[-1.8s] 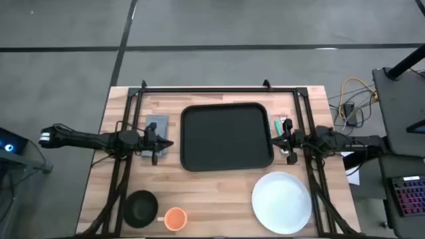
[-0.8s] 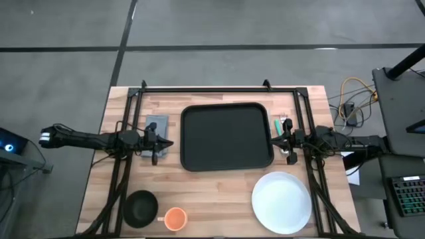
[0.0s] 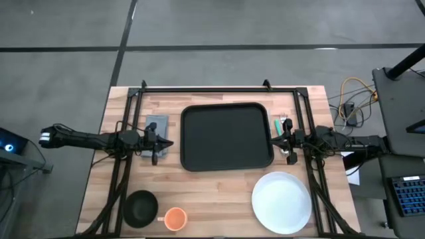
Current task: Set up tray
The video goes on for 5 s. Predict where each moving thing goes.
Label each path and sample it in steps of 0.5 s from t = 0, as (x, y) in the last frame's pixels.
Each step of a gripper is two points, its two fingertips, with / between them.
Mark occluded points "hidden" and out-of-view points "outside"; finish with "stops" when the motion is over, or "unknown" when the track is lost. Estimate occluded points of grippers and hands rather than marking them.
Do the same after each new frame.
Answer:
robot's left gripper: (173, 144)/(173, 144) (173, 144)/(173, 144) (174, 144)/(174, 144) (174, 144)/(174, 144) (174, 143)/(174, 143) (173, 131)/(174, 138) (180, 152)/(180, 161) (177, 175)/(178, 185) (174, 200)/(175, 208) (178, 205)/(179, 214) (175, 208)/(176, 211)

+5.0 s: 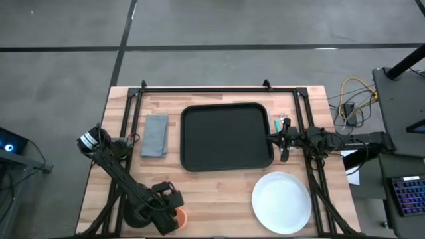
orange mug: (175, 219) (181, 198) (190, 150) (190, 138) (190, 125) (190, 113) stops
robot's left gripper: (175, 208)/(176, 211) (183, 198)/(183, 198) (187, 139)/(187, 139) (181, 105)/(181, 105) (187, 103)/(187, 103) (187, 106)/(187, 106) (188, 100)/(190, 103) (186, 106)/(188, 109) (187, 144)/(187, 148) (184, 165)/(184, 169) (182, 166)/(181, 170)
robot's right gripper: (265, 137)/(265, 137) (265, 137)/(265, 137) (264, 139)/(264, 138) (263, 139)/(263, 139) (263, 139)/(263, 139) (263, 140)/(263, 140) (263, 140)/(263, 140) (263, 141)/(263, 141) (266, 157)/(265, 154) (276, 172)/(277, 166) (284, 178)/(284, 172)

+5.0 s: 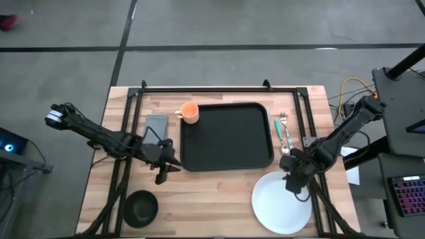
white plate: (282, 202) (282, 202) (280, 206) (259, 184) (232, 149) (224, 137) (225, 134) (224, 135) (222, 136) stops
robot's right gripper: (284, 178)/(284, 172) (282, 178)/(283, 172) (282, 177)/(282, 177) (266, 164)/(266, 164) (244, 126)/(244, 126) (234, 120)/(234, 120) (238, 116)/(238, 116) (230, 115)/(231, 113) (249, 128)/(250, 126) (251, 138)/(252, 136) (246, 139)/(247, 137)

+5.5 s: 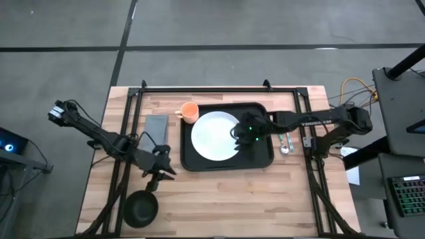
black bowl: (140, 209) (140, 209) (143, 207) (157, 197) (172, 188) (188, 156) (208, 133) (216, 131) stops
robot's left gripper: (176, 176)/(175, 179) (152, 194)/(151, 196) (149, 191)/(147, 199) (147, 190)/(147, 197) (165, 188)/(165, 188) (189, 136)/(189, 136) (204, 118)/(204, 118) (211, 119)/(211, 119) (212, 122)/(212, 122) (215, 120)/(215, 121) (197, 113)/(197, 117)
robot's right gripper: (235, 149)/(236, 144) (250, 161)/(250, 156) (252, 158)/(252, 152) (252, 158)/(253, 153) (252, 158)/(253, 154) (262, 163)/(262, 159) (263, 167)/(263, 163) (266, 173)/(265, 169) stops

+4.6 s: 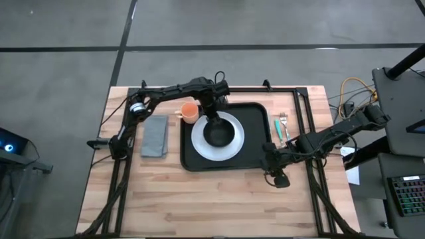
gray folded napkin: (155, 136) (155, 136) (155, 136) (155, 136) (155, 136) (155, 136) (155, 137) (154, 138) (154, 138) (154, 141) (153, 146)
robot's left gripper: (213, 119)/(213, 121) (191, 108)/(191, 111) (162, 108)/(162, 112) (153, 108)/(152, 116) (156, 109)/(154, 116) (156, 113)/(155, 120) (159, 113)/(158, 120) (159, 112)/(159, 119) (158, 115)/(158, 122) (158, 122)/(158, 123) (154, 125)/(154, 125)

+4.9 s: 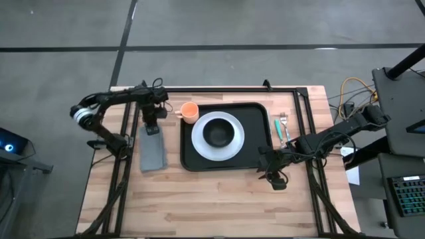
gray folded napkin: (152, 148) (157, 138) (179, 138) (194, 140) (210, 142) (221, 144) (220, 143) (219, 143) (220, 144) (224, 143) (234, 145)
robot's left gripper: (152, 128)/(152, 128) (154, 122)/(154, 122) (171, 129)/(171, 129) (206, 129)/(206, 129) (213, 135)/(213, 135) (215, 132)/(215, 132) (213, 127)/(213, 127) (216, 126)/(216, 126) (216, 130)/(216, 130) (216, 130)/(216, 130) (211, 126)/(211, 128)
robot's right gripper: (259, 178)/(257, 173) (258, 176)/(257, 171) (248, 161)/(248, 156) (252, 135)/(253, 127) (237, 133)/(240, 123) (223, 133)/(226, 124) (222, 130)/(225, 121) (220, 132)/(223, 123) (220, 132)/(223, 123) (220, 134)/(221, 130) (236, 130)/(236, 130)

